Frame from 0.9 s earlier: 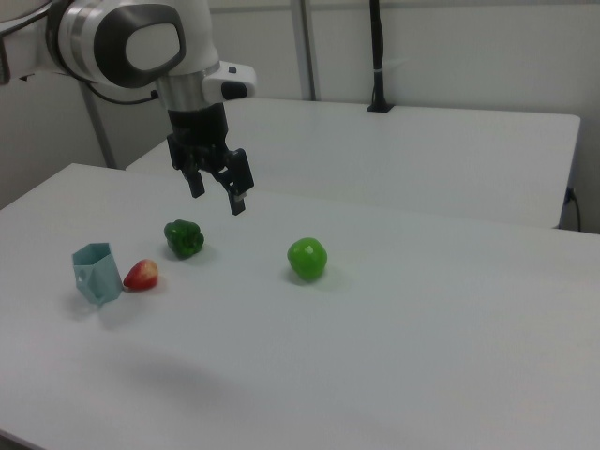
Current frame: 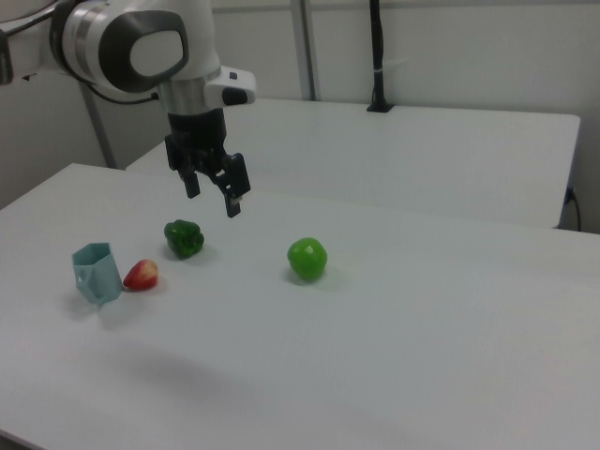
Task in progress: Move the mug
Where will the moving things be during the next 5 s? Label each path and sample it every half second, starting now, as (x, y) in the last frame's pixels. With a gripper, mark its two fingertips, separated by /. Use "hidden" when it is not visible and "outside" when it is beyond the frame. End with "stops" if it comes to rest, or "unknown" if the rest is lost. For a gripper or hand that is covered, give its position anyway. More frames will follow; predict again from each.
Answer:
light blue faceted mug: (97, 273) (97, 273) (97, 273) (97, 273) (96, 273) (95, 273) (94, 274) (93, 268) (96, 249) (98, 229) (123, 219)
gripper: (233, 215)/(197, 198) (237, 217)/(199, 202) (185, 204)/(140, 199) (125, 220)/(79, 220) (95, 256)/(50, 258) (98, 276)/(60, 278) (96, 286)/(62, 289) (91, 292)/(71, 294) (88, 291)/(77, 292) (88, 271)/(78, 271) (105, 227)/(94, 227)

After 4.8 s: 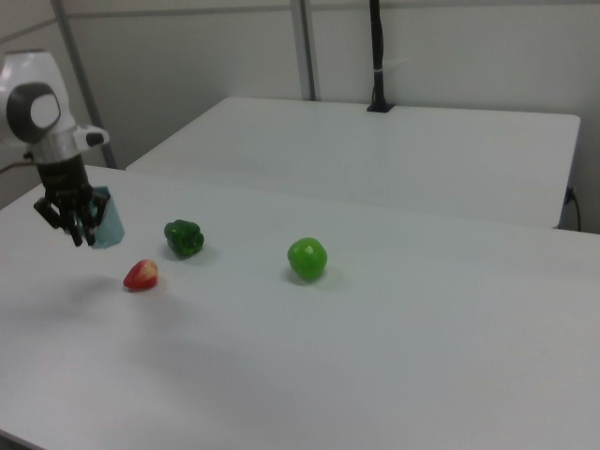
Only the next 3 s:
light blue faceted mug: (99, 218) (151, 219) (195, 227) (206, 261) (213, 283) stops
gripper: (92, 245)/(81, 245) (138, 223)/(127, 222) (184, 257)/(173, 256) (198, 292)/(188, 291) (202, 309)/(192, 308) (207, 313)/(185, 309) (229, 269)/(188, 260)

